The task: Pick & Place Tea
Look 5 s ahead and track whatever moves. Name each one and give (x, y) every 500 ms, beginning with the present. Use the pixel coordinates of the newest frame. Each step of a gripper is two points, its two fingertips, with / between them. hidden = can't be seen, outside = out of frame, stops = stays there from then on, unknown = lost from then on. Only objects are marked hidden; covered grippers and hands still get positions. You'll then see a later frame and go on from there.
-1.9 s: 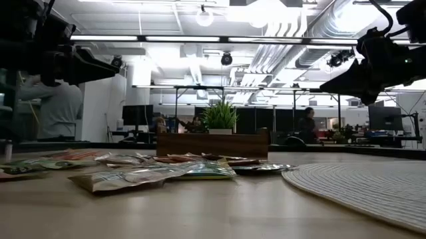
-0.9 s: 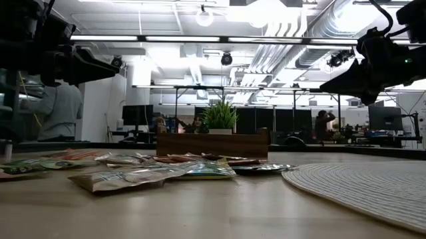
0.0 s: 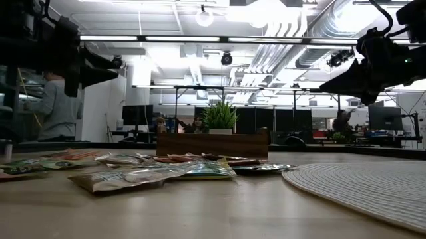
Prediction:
robot's left gripper: (117, 66)/(118, 75) (119, 60)/(118, 68) (119, 51)/(118, 49) (118, 55)/(119, 53) (116, 37)/(115, 32) (98, 27)/(96, 21) (96, 34)/(94, 28) (90, 51)/(90, 44) (71, 79)/(75, 69) (75, 80)/(80, 71) (100, 41)/(101, 33)
robot's right gripper: (320, 89)/(320, 89) (320, 89)/(320, 89) (320, 89)/(320, 89) (320, 89)/(320, 89) (320, 89)/(320, 89) (317, 68)/(317, 69) (316, 40)/(316, 41) (284, 44)/(284, 45) (201, 38)/(202, 38) (167, 51)/(167, 51) (169, 50)/(169, 51)

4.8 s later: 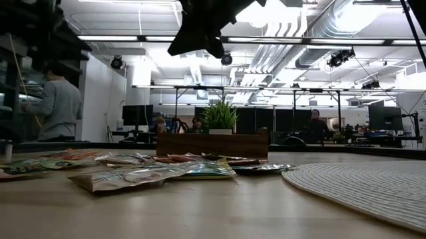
robot's left gripper: (90, 59)/(92, 51) (122, 16)/(123, 10) (143, 1)/outside (144, 42)/(145, 39) (135, 63)/(136, 60) (141, 72)/(142, 68) (132, 97)/(132, 92) (113, 110)/(111, 105) (96, 128)/(89, 114) (86, 150)/(70, 133) (78, 156)/(64, 137)

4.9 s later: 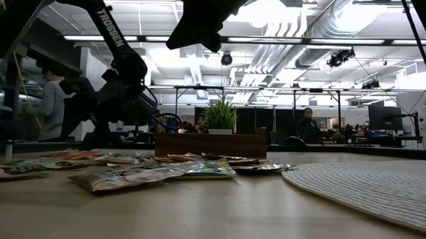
red-orange tea packet: (72, 155) (72, 155) (72, 155) (72, 155) (72, 155) (72, 155) (70, 155) (56, 154) (73, 150) (120, 126) (150, 104)
robot's left gripper: (78, 155)/(63, 137) (78, 156)/(65, 138) (78, 156)/(66, 138) (74, 157)/(60, 139) (71, 158)/(55, 139) (71, 157)/(59, 143) (70, 155)/(67, 151) (59, 149)/(59, 149) (72, 140)/(72, 140) (115, 115)/(115, 115) (143, 95)/(143, 95)
robot's right gripper: (168, 46)/(168, 46) (168, 47)/(168, 47) (168, 47)/(169, 48) (168, 47)/(169, 47) (168, 47)/(169, 47) (168, 47)/(169, 48) (169, 48)/(169, 48) (169, 48)/(170, 49) (170, 49)/(170, 49) (180, 54)/(181, 54) (209, 40)/(209, 40)

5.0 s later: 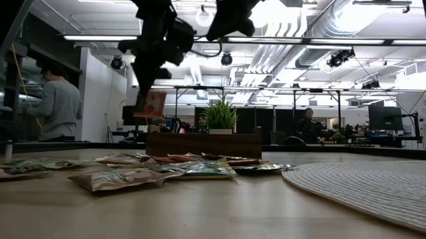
red-orange tea packet: (150, 104) (158, 99) (160, 97) (164, 96) (171, 95) (175, 94) (178, 89) (190, 64) (203, 39) (233, 1) hidden
robot's left gripper: (143, 95)/(143, 95) (152, 89)/(152, 89) (151, 89)/(151, 89) (156, 89)/(156, 89) (162, 87)/(162, 87) (166, 86)/(166, 86) (166, 86)/(166, 86) (166, 85)/(164, 84) (172, 53)/(171, 50) outside outside
robot's right gripper: (209, 40)/(209, 40) (224, 60)/(225, 61) (196, 62)/(196, 62) (190, 74)/(195, 77) (178, 77)/(185, 82) (182, 84)/(188, 88) (183, 84)/(184, 84) (186, 90)/(186, 90) (201, 52)/(201, 52) outside outside

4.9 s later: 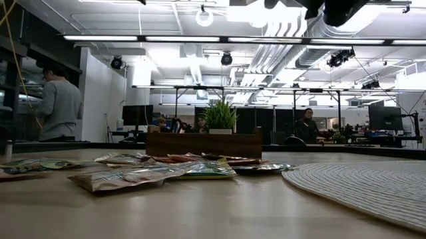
red-orange tea packet: hidden hidden hidden hidden hidden hidden hidden (194, 67) (180, 108) (176, 122) (174, 128)
robot's left gripper: outside outside outside outside outside outside outside (198, 59)/(198, 59) (186, 100)/(186, 100) (180, 113)/(180, 113) (182, 117)/(183, 116)

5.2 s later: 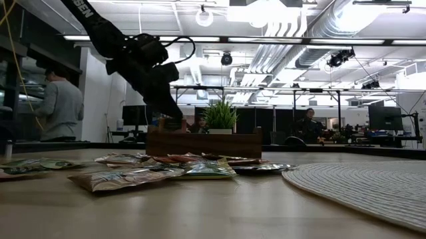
robot's left gripper: (182, 117)/(182, 115) (178, 97)/(179, 93) (159, 76)/(159, 71) (152, 65)/(151, 60) (86, 64)/(74, 58) outside outside outside outside outside outside
robot's right gripper: outside outside outside (241, 23)/(241, 23) (223, 10)/(223, 10) (189, 13)/(189, 13) (137, 14)/(137, 14) (141, 22)/(141, 22) (145, 28)/(145, 28) stops

